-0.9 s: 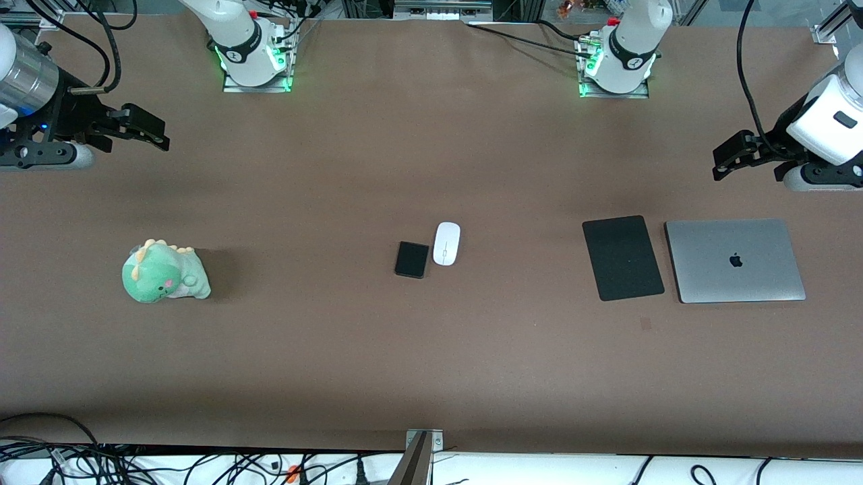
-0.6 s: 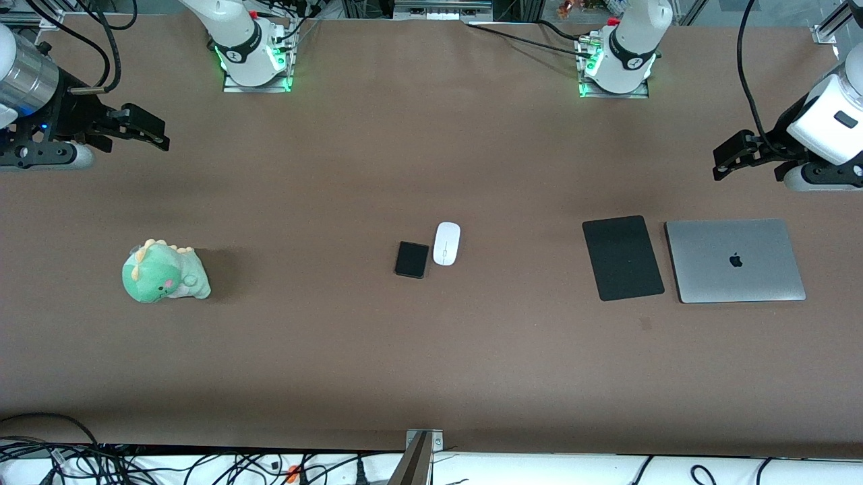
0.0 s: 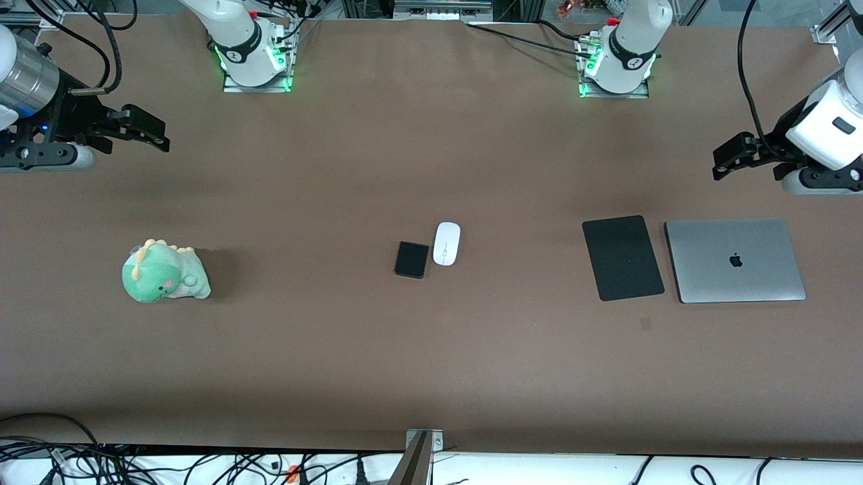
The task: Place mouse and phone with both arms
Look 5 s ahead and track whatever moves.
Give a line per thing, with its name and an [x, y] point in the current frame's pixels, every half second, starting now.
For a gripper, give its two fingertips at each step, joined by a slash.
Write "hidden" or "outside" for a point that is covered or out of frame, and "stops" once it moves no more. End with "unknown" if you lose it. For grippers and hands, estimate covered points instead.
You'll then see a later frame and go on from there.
white computer mouse: [446, 243] [446, 243] [446, 243] [446, 243] [446, 243] [446, 243] hidden hidden hidden [632, 268] [628, 270]
robot's left gripper: [717, 174]/[773, 174] [703, 171]/[757, 173] [588, 195]/[634, 212] [479, 235]/[516, 256] [433, 235]/[467, 251] [432, 236]/[465, 251] [434, 242]/[460, 253] [450, 250]/[471, 258] [548, 270]/[575, 273] [619, 277]/[644, 276] [615, 276]/[639, 276]
robot's right gripper: [114, 149]/[166, 147] [116, 151]/[168, 149] [115, 153]/[167, 151] [114, 156]/[166, 154] [114, 156]/[166, 155] [132, 168]/[184, 165] [141, 175]/[192, 171] [149, 175]/[200, 171] [231, 207]/[277, 208] [332, 241]/[370, 248] [380, 252]/[414, 260]

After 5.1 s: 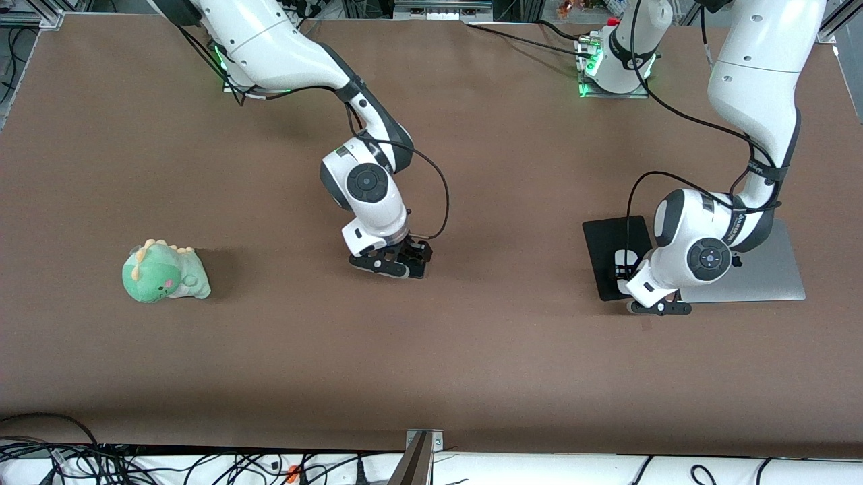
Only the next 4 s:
small black phone: [411, 260] [411, 260] [411, 260] [411, 260] [343, 286] [281, 288] [259, 286] stops
robot's left gripper: [615, 275]/[643, 276] [629, 273]/[670, 275] [695, 251]/[750, 251] [742, 206]/[798, 204] [737, 172]/[792, 176] stops
robot's right gripper: [385, 253]/[418, 261] [396, 255]/[429, 263] [395, 257]/[428, 264] [397, 260]/[424, 265] [327, 286]/[358, 286] [256, 292]/[286, 288] [243, 290]/[272, 287] [234, 288]/[271, 286] [186, 226]/[232, 224]

